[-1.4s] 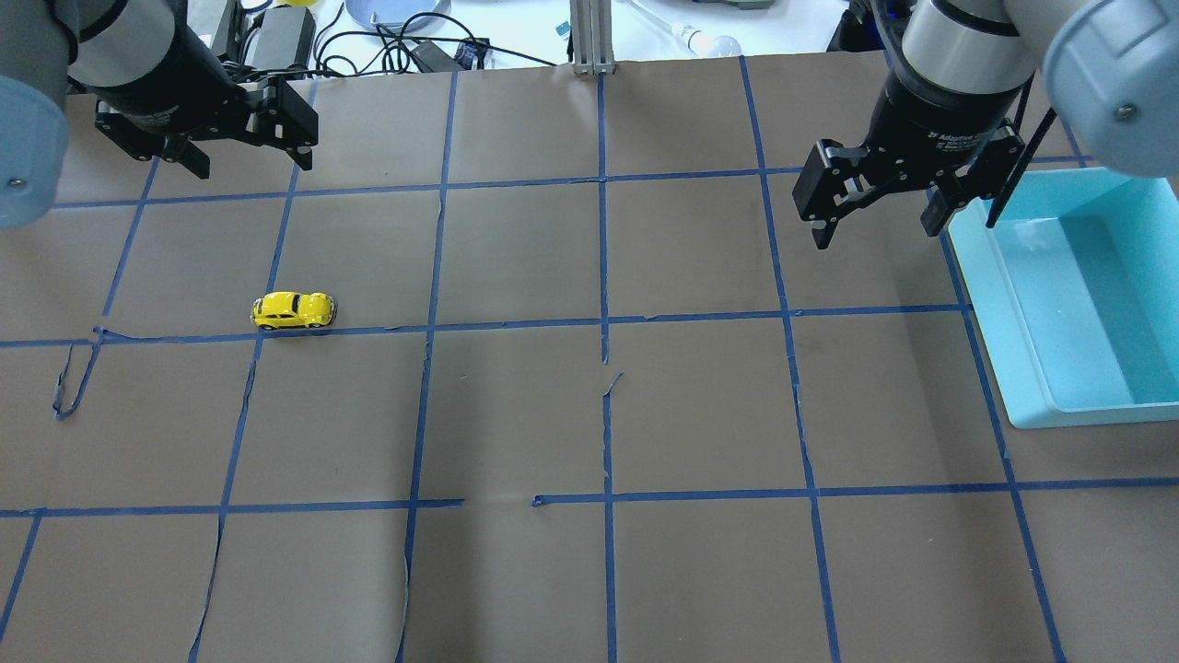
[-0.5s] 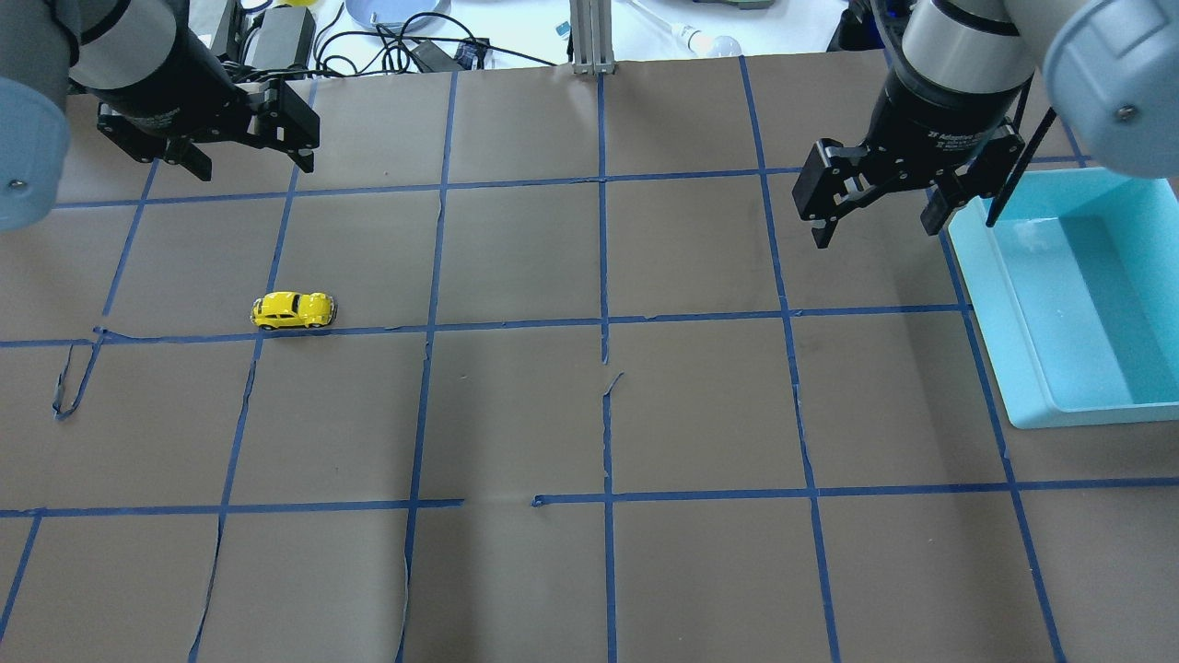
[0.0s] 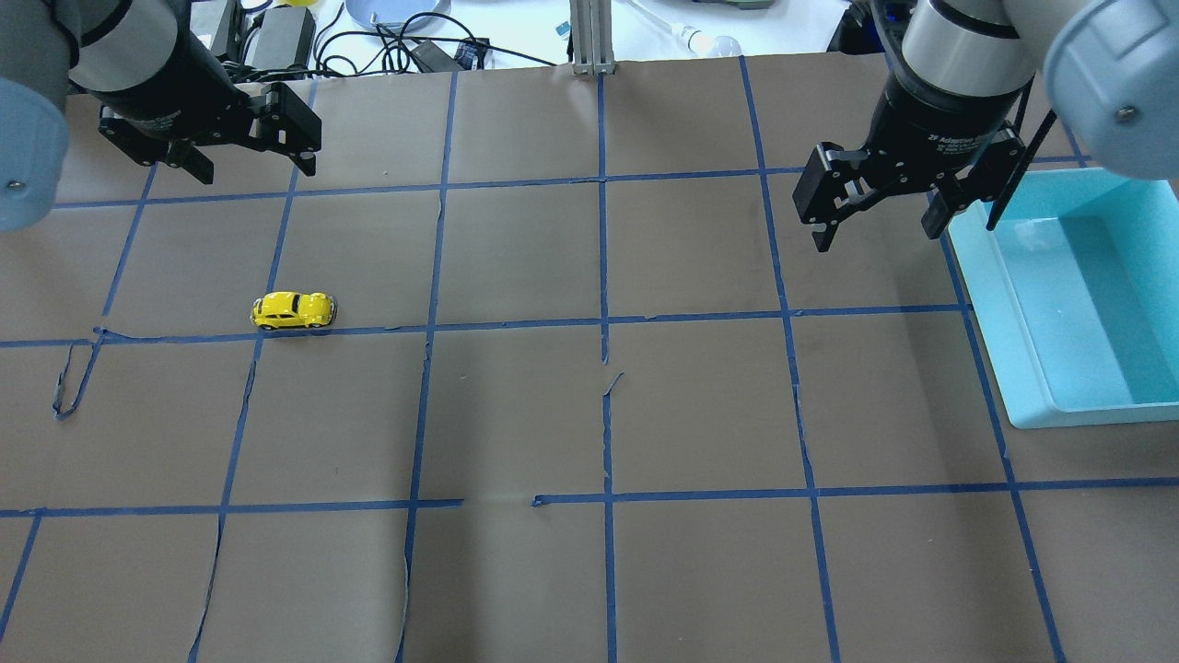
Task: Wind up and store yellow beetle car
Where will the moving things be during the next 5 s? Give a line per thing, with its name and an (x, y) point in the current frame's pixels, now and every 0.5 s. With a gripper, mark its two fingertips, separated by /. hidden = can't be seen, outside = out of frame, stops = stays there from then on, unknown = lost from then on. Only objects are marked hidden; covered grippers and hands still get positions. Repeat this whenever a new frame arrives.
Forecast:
robot's left gripper: (216, 177)/(309, 168) (218, 176)/(311, 167) (219, 175)/(312, 167) (220, 175)/(313, 166) (221, 175)/(313, 166) (221, 177)/(313, 168) (241, 182)/(330, 179) (250, 183)/(338, 185) (267, 183)/(342, 202) (265, 212)/(296, 265) (273, 236)/(272, 293)

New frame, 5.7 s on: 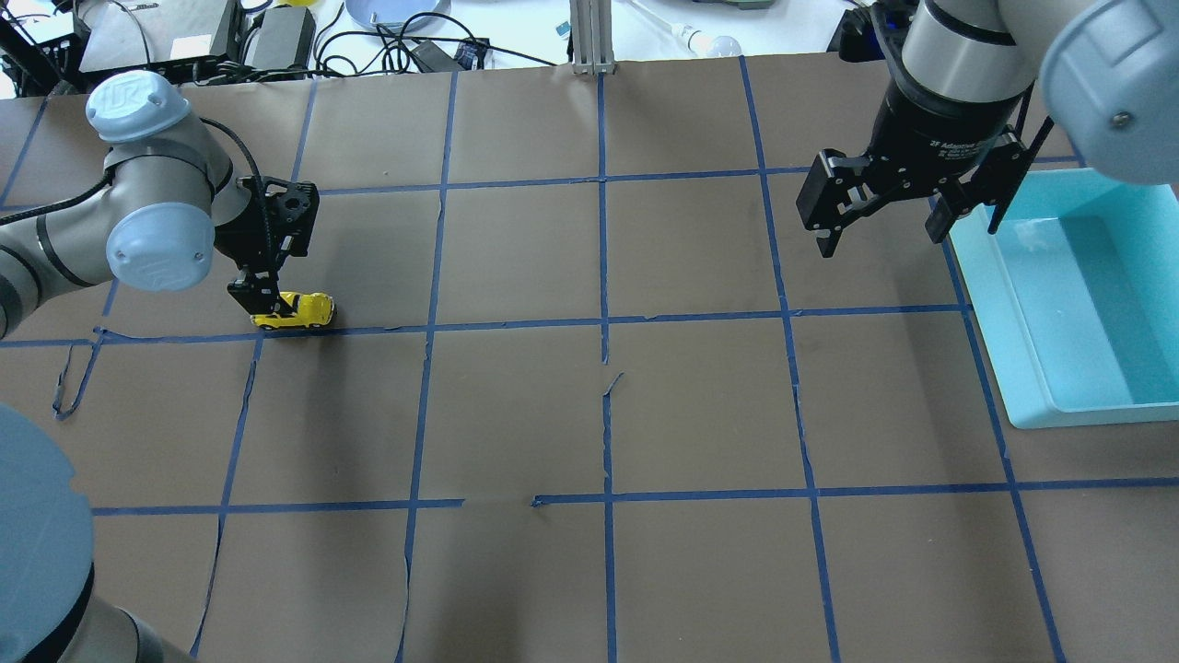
yellow beetle toy car: (295, 311) (295, 311) (295, 311) (295, 311) (293, 311) (291, 311) (259, 315) (244, 317) (238, 318) (248, 315) (382, 296)
robot's left gripper: (299, 257)/(286, 310) (296, 273)/(284, 321) (300, 281)/(288, 327) (296, 288)/(288, 322) (296, 295)/(290, 321) (291, 296)/(285, 321) (262, 304)/(258, 329) (247, 306)/(243, 331) (237, 306)/(233, 332) (234, 302)/(229, 332) (230, 285)/(220, 339)
robot's right gripper: (828, 248)/(929, 235) (827, 249)/(929, 235) (827, 249)/(928, 236) (828, 249)/(929, 236) (828, 249)/(929, 236) (827, 249)/(928, 235) (825, 239)/(926, 226) (822, 217)/(921, 204) stops

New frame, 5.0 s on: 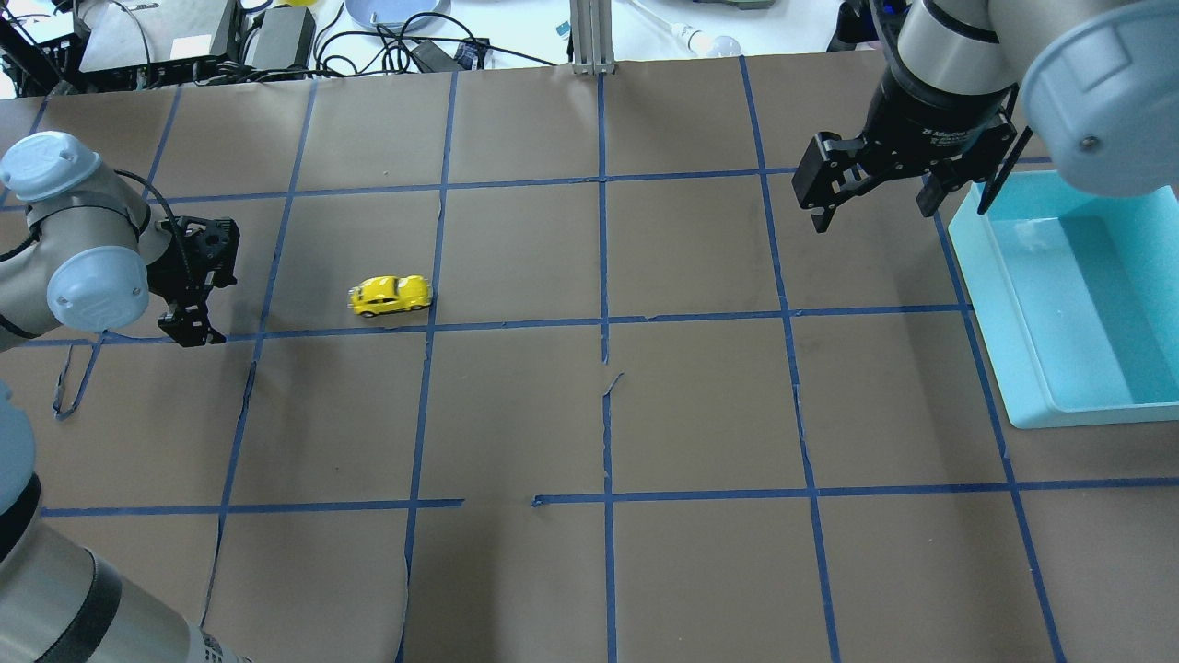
yellow beetle toy car: (390, 295) (655, 263) (889, 237) (901, 232) (901, 232) (901, 232) (901, 232) (901, 232) (901, 230) (904, 222) (923, 198)
robot's left gripper: (230, 285)/(220, 339) (229, 284)/(220, 338) (227, 282)/(218, 336) (225, 279)/(216, 333) (206, 249)/(215, 303) (256, 211)/(289, 259) (237, 197)/(293, 235) (252, 183)/(330, 211) (244, 196)/(335, 209) (279, 214)/(374, 220) (281, 220)/(376, 222)
robot's right gripper: (822, 223)/(920, 209) (823, 225)/(920, 208) (840, 227)/(936, 209) (874, 218)/(959, 188) (886, 202)/(931, 146) (909, 213)/(926, 156) (907, 219)/(914, 164) (901, 240)/(904, 188) (903, 250)/(904, 201) (903, 236)/(904, 211) (921, 211)/(922, 184)

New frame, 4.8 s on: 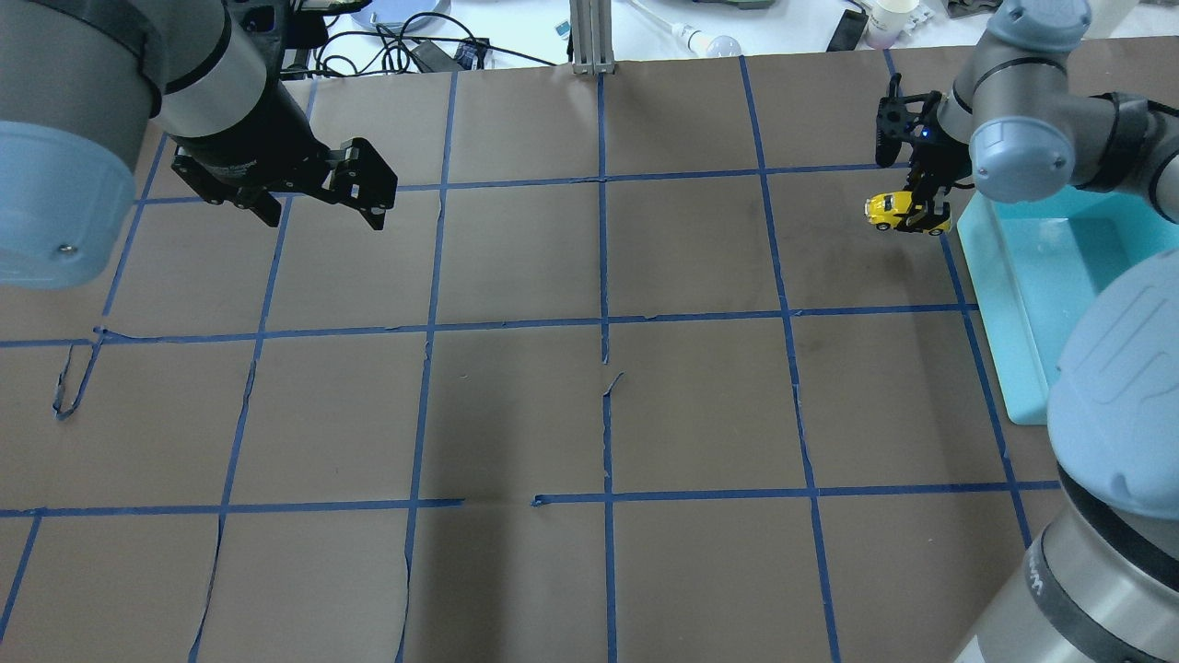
yellow beetle toy car: (908, 212) (955, 192) (1069, 205) (1113, 246) (1121, 283) (1098, 301) (1068, 311) stops
robot's right gripper: (907, 226)/(908, 200) (948, 195)/(948, 165) (1069, 220)/(1063, 190) (1141, 276)/(1131, 247) (1132, 300)/(1123, 272) (1099, 320)/(1089, 293) (1090, 320)/(1077, 279) (1109, 273)/(1113, 213) (1057, 228)/(1120, 183) (915, 213)/(1007, 193) (863, 200)/(965, 198)

